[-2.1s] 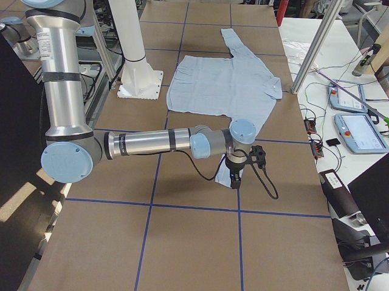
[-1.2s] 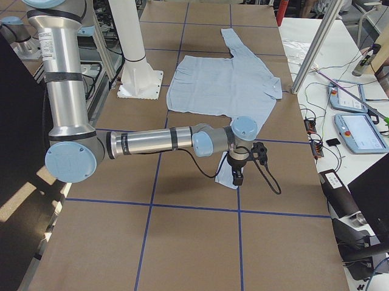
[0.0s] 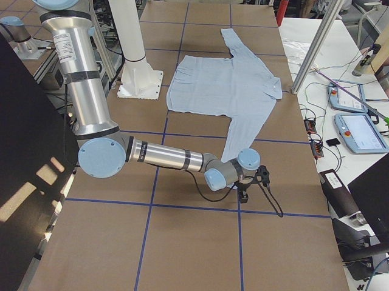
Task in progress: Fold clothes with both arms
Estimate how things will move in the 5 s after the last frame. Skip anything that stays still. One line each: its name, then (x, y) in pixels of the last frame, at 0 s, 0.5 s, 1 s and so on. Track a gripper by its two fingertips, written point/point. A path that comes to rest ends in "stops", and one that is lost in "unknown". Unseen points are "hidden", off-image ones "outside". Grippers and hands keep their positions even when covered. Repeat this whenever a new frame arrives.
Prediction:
light blue shirt: (226, 93) (226, 93) (226, 93) (226, 93) (226, 93) (226, 92) (226, 91) (225, 88) (225, 87) stops
robot's right gripper: (237, 183)/(241, 199) (236, 182)/(239, 198) (235, 182)/(238, 196) (235, 184)/(237, 193) (235, 182)/(235, 182) (235, 161)/(235, 161) (237, 124)/(237, 124) (244, 93)/(244, 93) (247, 69)/(247, 69) (245, 58)/(245, 58) (243, 57)/(243, 57)

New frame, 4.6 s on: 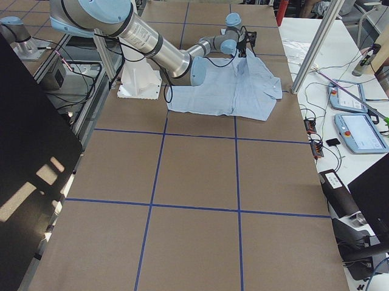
robot's left gripper: outside outside outside outside/(227, 4) (228, 14)/(228, 18) (224, 22)/(224, 26) (222, 25)/(222, 29) (221, 27)/(221, 31) stops
robot's right gripper: (245, 57)/(245, 57) (243, 57)/(243, 57) (243, 50)/(242, 55) (246, 49)/(242, 60) (247, 65)/(243, 77) (245, 77)/(241, 89) (244, 79)/(240, 91) stops

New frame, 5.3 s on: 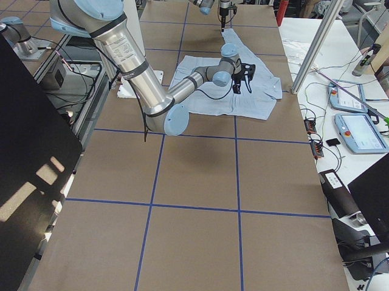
robot's left gripper: (222, 29)/(222, 32) (223, 31)/(223, 31) (227, 31)/(227, 31) (237, 44)/(237, 44) (242, 63)/(242, 63) (240, 76)/(240, 76) (237, 76)/(240, 77) (230, 63)/(235, 64) (233, 47)/(235, 49) (231, 42)/(233, 45) (228, 41)/(230, 44)
robot's right gripper: (243, 81)/(239, 94) (243, 81)/(239, 94) (243, 82)/(239, 94) (242, 89)/(239, 102) (241, 99)/(239, 112) (238, 104)/(236, 117) (238, 103)/(236, 116) (227, 96)/(224, 109) (204, 94)/(199, 106) (183, 94)/(177, 104) (177, 99)/(171, 108)

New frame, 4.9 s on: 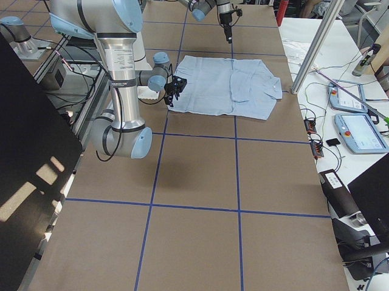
robot's left gripper: (228, 42)/(230, 44) (228, 41)/(230, 43) (228, 41)/(229, 43) (227, 41)/(229, 43) (218, 42)/(220, 44) (198, 47)/(200, 51) (189, 52)/(191, 57) (186, 55)/(188, 60) (187, 57)/(188, 60) stops
robot's right gripper: (178, 97)/(173, 106) (175, 102)/(169, 111) (174, 105)/(170, 111) (172, 110)/(171, 110) (170, 107)/(170, 107) (169, 106)/(169, 106) stops

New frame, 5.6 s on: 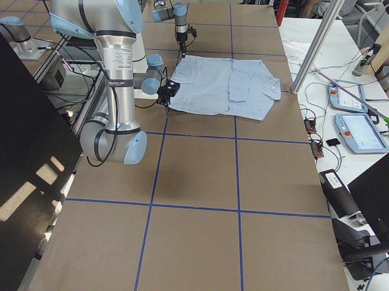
light blue shirt: (222, 87) (221, 87) (222, 86) (224, 86) (230, 87) (236, 87) (240, 88) (243, 89) stops
robot's left gripper: (184, 58)/(184, 58) (181, 55)/(181, 55) (177, 49)/(177, 49) (189, 42)/(189, 42) (208, 33)/(208, 33) (222, 35)/(222, 35) (238, 41)/(238, 41) (249, 46)/(249, 46) (257, 50)/(257, 50) stops
robot's right gripper: (167, 106)/(167, 106) (166, 106)/(166, 106) (168, 102)/(168, 102) (184, 90)/(184, 90) (205, 84)/(205, 84) (225, 87)/(225, 87) (245, 93)/(245, 93) (258, 99)/(257, 99) (264, 103)/(264, 103) (265, 105)/(265, 105) (264, 102)/(260, 107)

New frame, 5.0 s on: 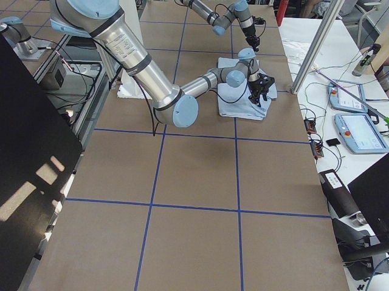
light blue shirt: (245, 89) (245, 89) (245, 89) (245, 89) (243, 89) (237, 90) (229, 92) (208, 96) (197, 99) stops
robot's left gripper: (256, 51)/(257, 52) (256, 50)/(258, 51) (256, 49)/(257, 50) (255, 48)/(257, 49) (256, 47)/(258, 47) (256, 44)/(257, 44) (255, 43)/(256, 43) (251, 43)/(252, 43) (232, 49)/(233, 49) (216, 59)/(219, 60) (209, 64)/(212, 65)
robot's right gripper: (265, 102)/(260, 107) (247, 101)/(238, 111) (233, 107)/(225, 117) (230, 109)/(223, 118) (227, 111)/(225, 114) (221, 106)/(221, 106) (192, 101)/(192, 101) (159, 97)/(159, 97) (150, 91)/(145, 96) (178, 83)/(168, 93) (201, 86)/(192, 96)

